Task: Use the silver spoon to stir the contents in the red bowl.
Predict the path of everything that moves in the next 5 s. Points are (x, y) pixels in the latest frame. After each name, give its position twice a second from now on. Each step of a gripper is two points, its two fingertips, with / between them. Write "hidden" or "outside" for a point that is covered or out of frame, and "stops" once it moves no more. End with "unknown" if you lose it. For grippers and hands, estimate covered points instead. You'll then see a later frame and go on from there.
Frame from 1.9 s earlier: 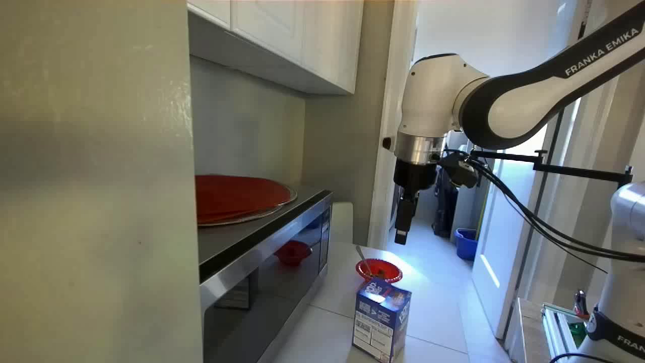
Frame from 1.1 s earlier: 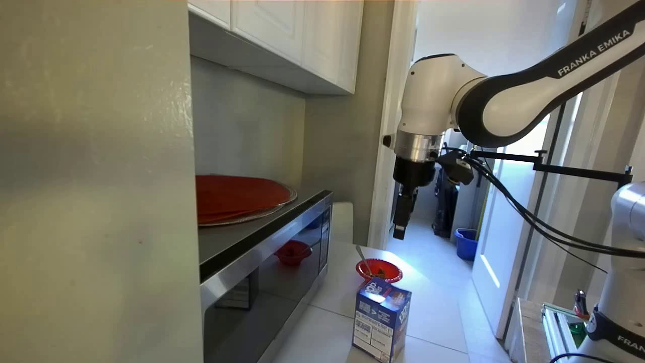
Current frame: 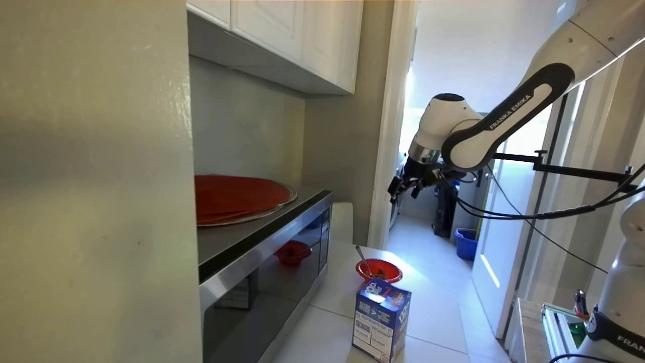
gripper: (413, 197)/(393, 202) (411, 197)/(391, 203) (394, 202)/(376, 210) (378, 218)/(361, 225) (367, 227)/(349, 232) (368, 235)/(350, 240) (370, 241)/(351, 246) (369, 249)/(349, 253) (368, 250)/(353, 253) (368, 252)/(355, 255) (362, 255)/(358, 255)

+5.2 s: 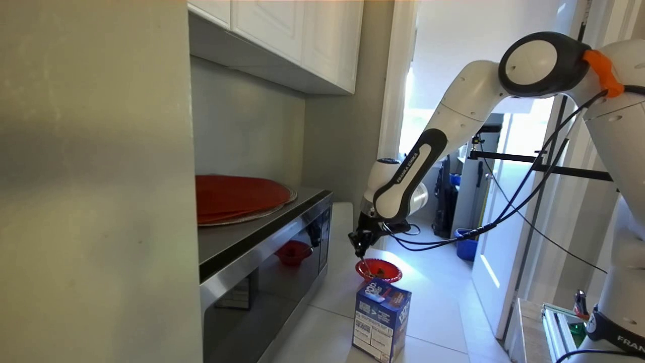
silver spoon: (367, 267) (369, 262) (371, 257) (373, 254) (376, 257) (374, 258) (371, 257) (370, 259) (368, 261) (363, 260) (359, 262)
gripper: (362, 254)/(358, 255) (357, 246)/(354, 247) (356, 235)/(353, 236) (365, 234)/(362, 236) (370, 239)/(367, 241) (363, 241)/(360, 243) (359, 239)/(356, 241) (365, 238)/(362, 240) (360, 246)/(356, 247) (351, 246)/(347, 248) (359, 241)/(355, 242)

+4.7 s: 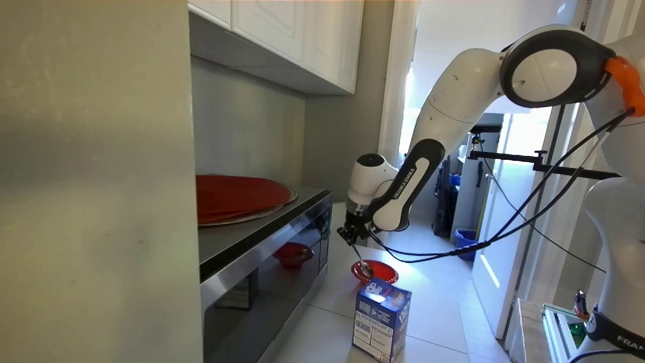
silver spoon: (361, 260) (358, 264) (355, 268) (356, 263) (362, 263) (375, 265) (389, 265) (377, 264) (377, 262) (388, 258) (382, 264)
red bowl: (375, 274) (369, 277) (364, 279) (362, 277) (365, 276) (376, 275) (392, 275) stops
gripper: (352, 242)/(349, 243) (361, 245)/(357, 246) (347, 251)/(344, 253) (346, 247)/(343, 249) (352, 243)/(349, 245) (366, 249)/(363, 251) (380, 245)/(377, 247) (367, 247)/(364, 249) (367, 244)/(364, 245) (378, 240)/(375, 242) (372, 246)/(369, 248)

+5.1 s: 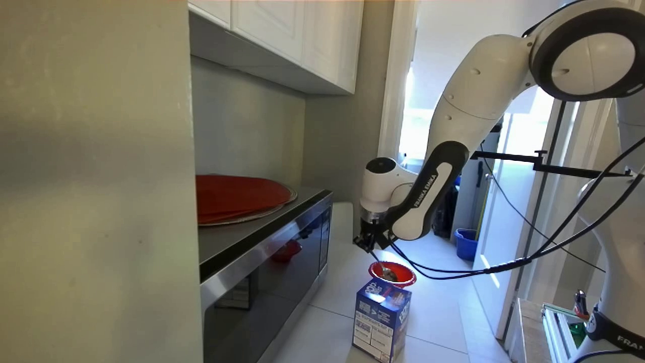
silver spoon: (381, 265) (386, 262) (388, 263) (378, 262) (374, 255) (371, 256) (368, 257) (368, 258) (373, 258) (379, 258) (384, 253)
gripper: (370, 248)/(367, 250) (374, 244)/(371, 246) (381, 246)/(377, 248) (367, 248)/(363, 250) (367, 239)/(363, 240) (368, 226)/(364, 226) (366, 240)/(362, 240) (366, 240)/(362, 240) (371, 240)/(367, 239) (379, 243)/(376, 243) (383, 245)/(379, 244)

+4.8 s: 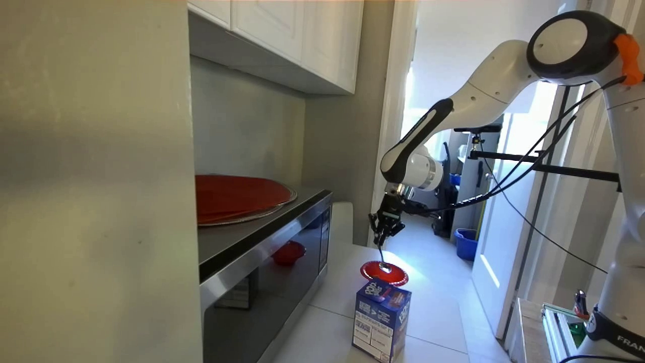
silver spoon: (382, 258) (388, 246) (394, 234) (392, 233) (379, 239) (374, 242) (366, 249) (365, 254) (365, 257) stops
gripper: (381, 244)/(377, 244) (384, 243)/(381, 242) (388, 221)/(385, 221) (387, 220)/(384, 221) (365, 228)/(362, 229) (365, 228)/(362, 230) (356, 236)/(354, 237) (355, 243)/(352, 245) (355, 248)/(353, 249) (353, 251)/(350, 252) (348, 242)/(340, 247)

